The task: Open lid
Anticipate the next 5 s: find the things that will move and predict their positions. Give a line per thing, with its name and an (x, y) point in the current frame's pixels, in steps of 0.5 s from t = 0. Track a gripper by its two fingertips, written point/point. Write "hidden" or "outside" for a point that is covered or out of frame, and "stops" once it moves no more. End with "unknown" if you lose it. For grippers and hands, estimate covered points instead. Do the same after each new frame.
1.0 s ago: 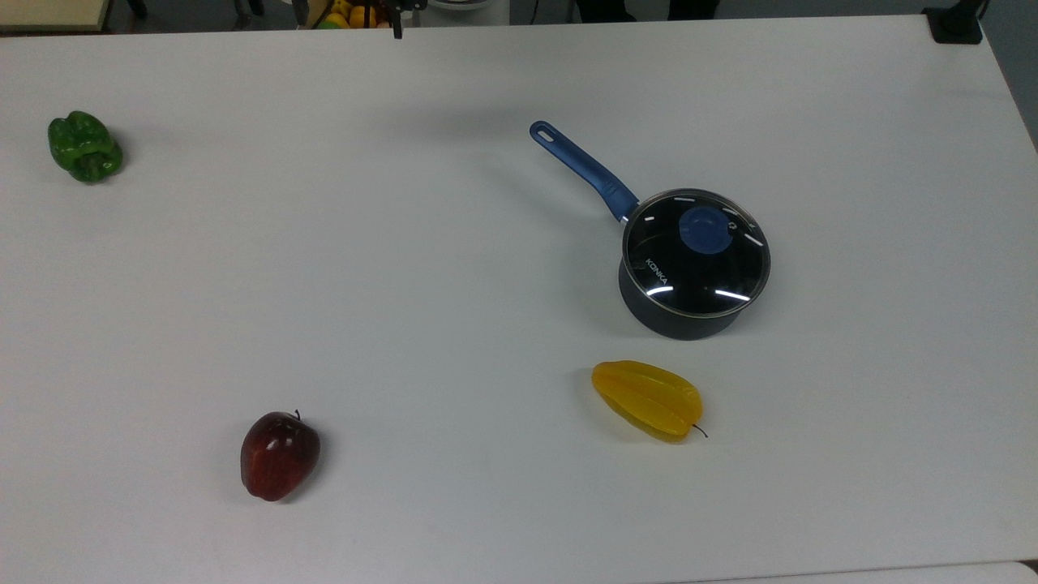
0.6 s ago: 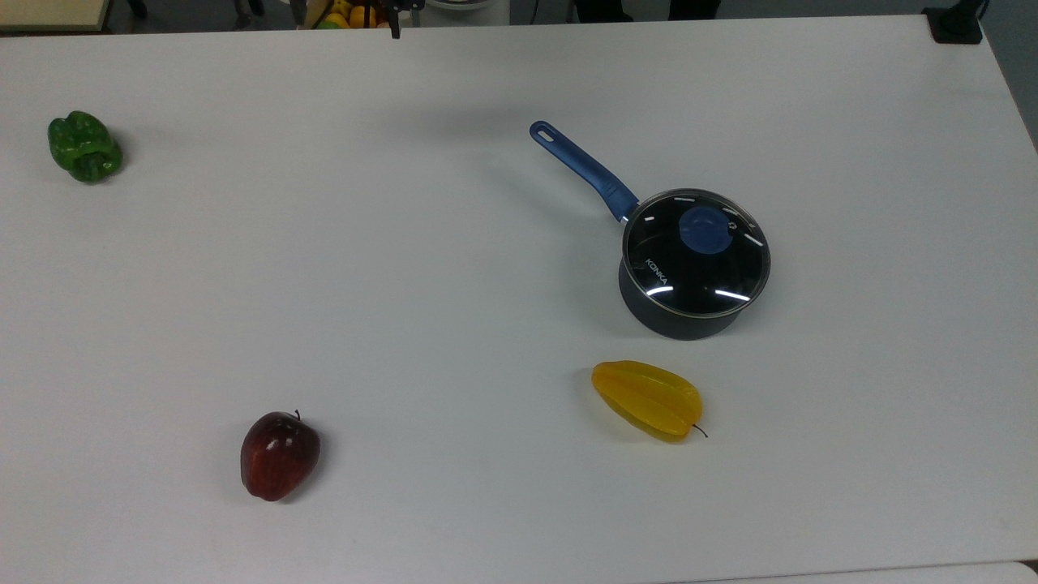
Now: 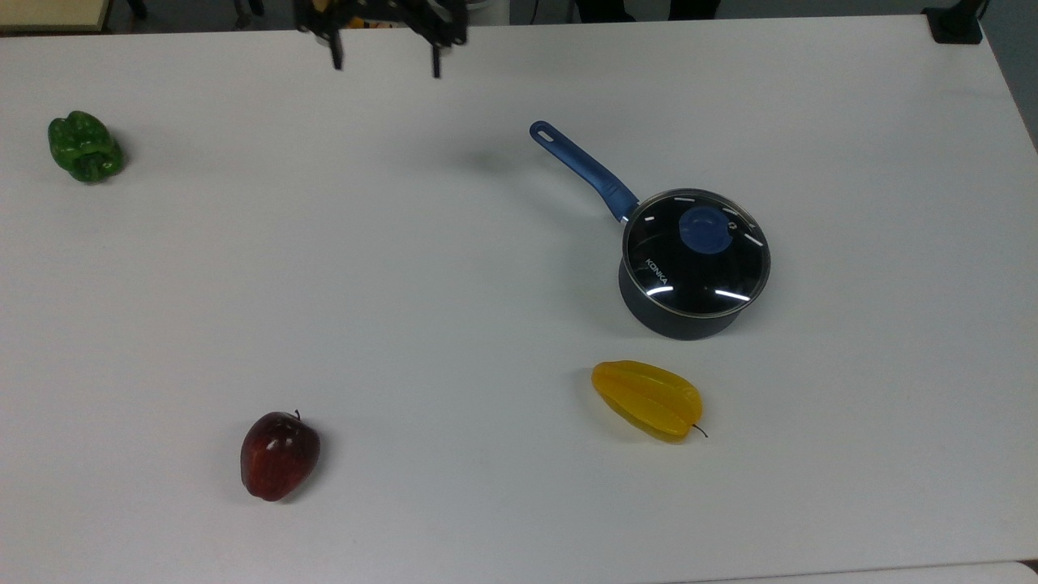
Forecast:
glass lid with blue knob: (696, 253) (696, 253) (696, 253) (696, 253) (696, 253) (697, 253) (698, 249) (661, 227) (499, 217) (391, 247) (389, 281)
gripper: (347, 67)/(435, 74) (553, 114)/(639, 108) (656, 183)/(735, 169) (671, 232)/(747, 219) (676, 235)/(742, 226) (681, 236)/(737, 228) (684, 233)/(732, 227) (663, 204)/(714, 200) (459, 184)/(511, 195) (358, 221)/(403, 235) (368, 262)/(410, 273)

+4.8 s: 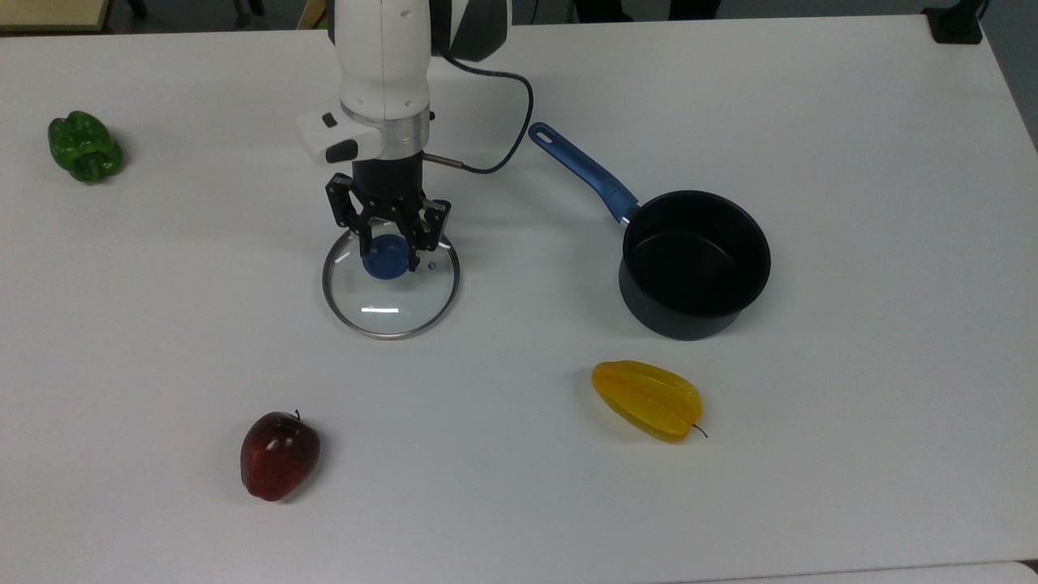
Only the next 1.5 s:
gripper: (369, 253)/(411, 265) (350, 254)/(414, 272) (333, 221)/(409, 239) (395, 95)/(480, 105)

